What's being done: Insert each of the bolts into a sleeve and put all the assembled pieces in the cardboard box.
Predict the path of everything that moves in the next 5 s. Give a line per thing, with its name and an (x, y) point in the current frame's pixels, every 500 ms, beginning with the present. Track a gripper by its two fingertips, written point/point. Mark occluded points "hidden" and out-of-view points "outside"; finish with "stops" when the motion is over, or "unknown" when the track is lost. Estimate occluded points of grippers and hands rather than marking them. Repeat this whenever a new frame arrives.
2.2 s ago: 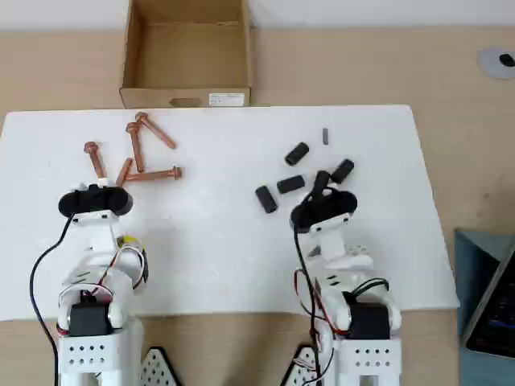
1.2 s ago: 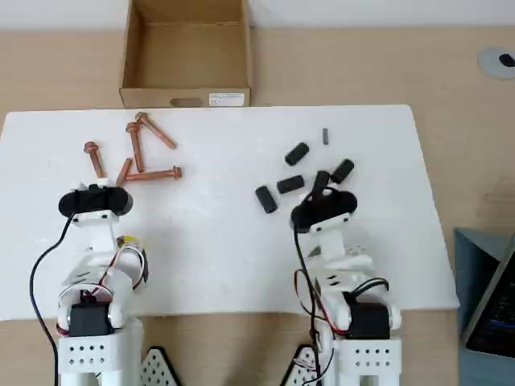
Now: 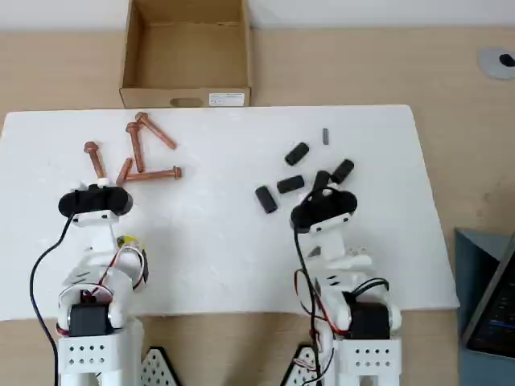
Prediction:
left gripper: (116, 237)/(124, 236) (116, 237)/(124, 236) (108, 213)/(115, 211) (110, 194)/(125, 199) (113, 176)/(136, 187) (117, 161)/(146, 179) (129, 162)/(155, 182) (132, 162)/(157, 183) (138, 161)/(161, 184) (143, 161)/(164, 187) (144, 162)/(164, 189)
right gripper: (311, 252)/(321, 249) (311, 252)/(321, 249) (330, 227)/(341, 224) (333, 216)/(347, 213) (336, 204)/(353, 201) (339, 193)/(359, 190) (340, 180)/(363, 181) (335, 171)/(361, 176) (332, 166)/(357, 174) (332, 164)/(355, 174) (332, 165)/(352, 174)

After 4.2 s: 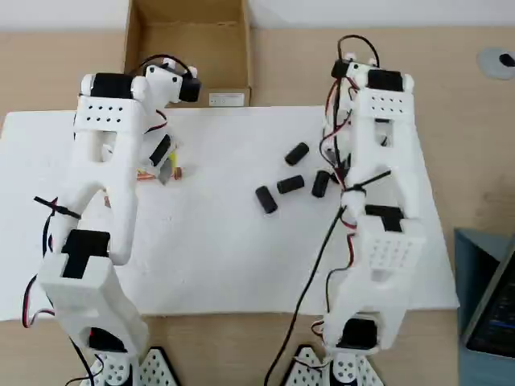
copper bolt: (154, 175) (154, 175) (154, 175) (154, 175) (154, 175) (154, 175) (154, 175) (154, 175) (154, 175) (160, 174) (166, 172)
black sleeve: (342, 170) (341, 170) (341, 170) (340, 170) (347, 150) (370, 154) (388, 171) (389, 175) (389, 175) (392, 171) (395, 167)
left gripper: (142, 161)/(164, 185) (143, 162)/(164, 188) (144, 162)/(164, 190) (145, 163)/(164, 193) (145, 163)/(164, 193) (146, 161)/(163, 190) (150, 161)/(160, 189) (152, 162)/(159, 187) (159, 166)/(164, 183) (164, 165)/(170, 179) (168, 163)/(177, 175)
right gripper: (332, 164)/(356, 174) (332, 165)/(354, 174) (332, 165)/(351, 174) (332, 166)/(348, 175) (339, 147)/(356, 154) (362, 151)/(380, 157) (379, 167)/(398, 175) (380, 170)/(399, 178) (380, 170)/(399, 178) (383, 167)/(402, 174) (386, 163)/(405, 170)

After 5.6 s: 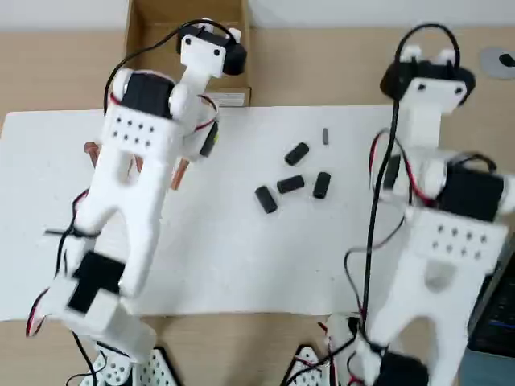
copper bolt: (183, 165) (176, 202) (170, 203) (163, 205) (172, 204) (191, 203) (207, 212) (221, 228) (225, 231) (228, 234) (236, 234)
black sleeve: hidden (392, 192) hidden hidden hidden (233, 238) (231, 237) hidden hidden hidden hidden
left gripper: (179, 154)/(192, 158) (171, 185)/(190, 187) (159, 191)/(177, 188) (147, 196)/(164, 189) (153, 197)/(171, 189) (171, 195)/(191, 188) (188, 203)/(208, 196) (202, 213)/(223, 209) (204, 214)/(228, 211) (204, 214)/(234, 213) (183, 211)/(209, 211)
right gripper: (392, 168)/(411, 172) (383, 191)/(402, 195) (334, 203)/(353, 201) (286, 214)/(304, 208) (252, 228)/(268, 219) (227, 244)/(241, 232) (225, 244)/(240, 231) (224, 246)/(239, 232) (224, 247)/(239, 234) (224, 248)/(239, 234) (232, 246)/(247, 232)

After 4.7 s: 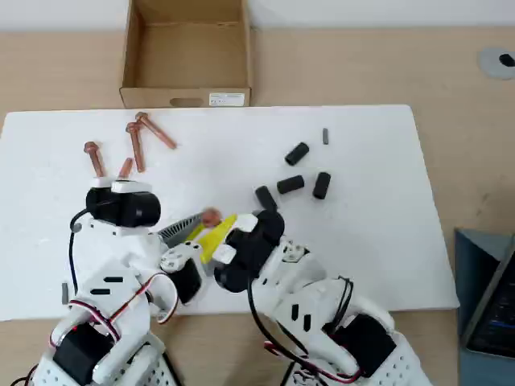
copper bolt: (229, 236) (241, 233) (253, 230) (266, 221) (276, 209) hidden hidden hidden hidden hidden hidden
black sleeve: hidden hidden hidden hidden hidden (248, 137) (234, 65) hidden hidden (228, 84) hidden
left gripper: (204, 214)/(236, 215) (170, 208)/(192, 208) (136, 203)/(147, 201) (119, 217)/(127, 215) (114, 241)/(123, 239) stops
right gripper: (224, 248)/(240, 234) (237, 245)/(252, 231) (249, 242)/(265, 228) (261, 232)/(277, 219) (266, 208)/(283, 197) (240, 142)/(257, 132) (225, 72)/(241, 63) (216, 78)/(231, 69) (216, 84)/(233, 75) (220, 87)/(240, 73) (240, 105)/(261, 92)

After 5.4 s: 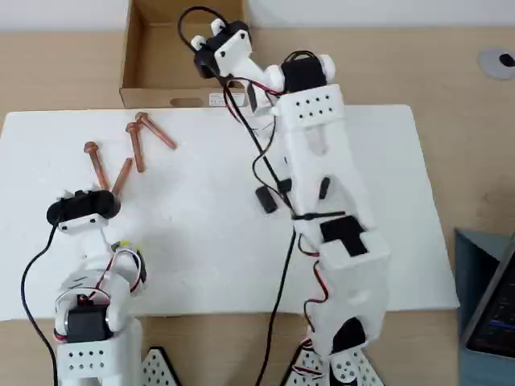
right gripper: (259, 123)/(281, 112) (277, 153)/(299, 142) (278, 184)/(300, 174) (271, 201)/(294, 191) (258, 204)/(281, 193) (254, 202)/(277, 190) (254, 205)/(276, 193) (254, 208)/(276, 195) (254, 208)/(273, 197) (254, 208)/(271, 198) (253, 196)/(270, 187)

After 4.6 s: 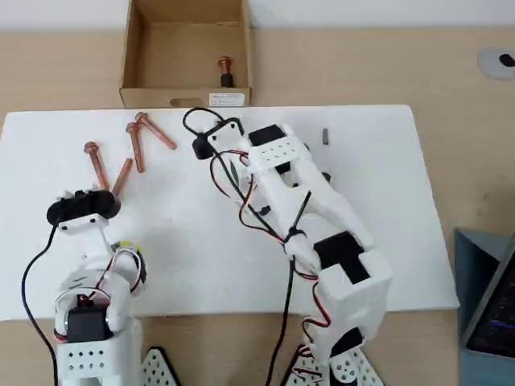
black sleeve: (262, 203) hidden hidden hidden hidden hidden hidden hidden hidden (367, 199) (372, 207)
copper bolt: (97, 165) (97, 165) (97, 165) (97, 165) (97, 165) (97, 165) (97, 165) (97, 166) (97, 168) (118, 148) (132, 179)
left gripper: (115, 242)/(124, 240) (115, 242)/(124, 240) (110, 233)/(121, 231) (103, 219)/(117, 215) (96, 202)/(113, 197) (89, 181)/(109, 177) (85, 166)/(105, 162) (86, 162)/(103, 158) (88, 161)/(101, 158) (111, 141)/(125, 140) (125, 167)/(141, 167)
right gripper: (254, 207)/(270, 199) (253, 193)/(270, 184) (277, 190)/(294, 183) (318, 197)/(335, 192) (345, 204)/(362, 200) (351, 212)/(369, 209) (355, 217)/(373, 214) (354, 218)/(373, 214) (354, 217)/(373, 213) (357, 209)/(375, 204) (362, 214)/(382, 208)

